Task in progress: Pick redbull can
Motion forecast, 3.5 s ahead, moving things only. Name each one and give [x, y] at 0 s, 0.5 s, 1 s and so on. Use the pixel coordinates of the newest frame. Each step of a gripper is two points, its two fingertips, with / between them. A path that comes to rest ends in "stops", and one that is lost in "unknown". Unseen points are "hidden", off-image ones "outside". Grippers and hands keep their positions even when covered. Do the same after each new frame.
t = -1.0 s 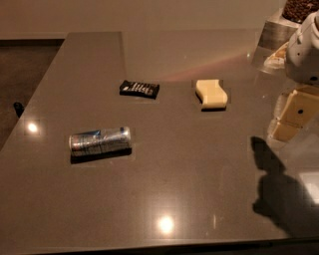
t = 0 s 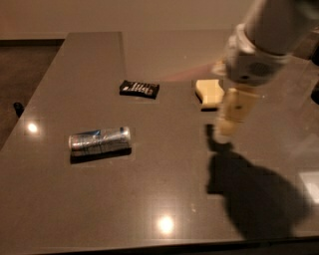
silver and blue Red Bull can: [100, 142] [100, 142] [100, 142] [100, 142] [100, 142] [102, 140] [110, 123] [117, 107]
robot gripper: [221, 140]/[214, 73] [182, 140]/[178, 77] [149, 149]/[148, 88] [126, 158]/[126, 98] [113, 162]/[113, 105] [112, 153]/[112, 122] [119, 134]/[119, 113] [127, 119]/[127, 98]

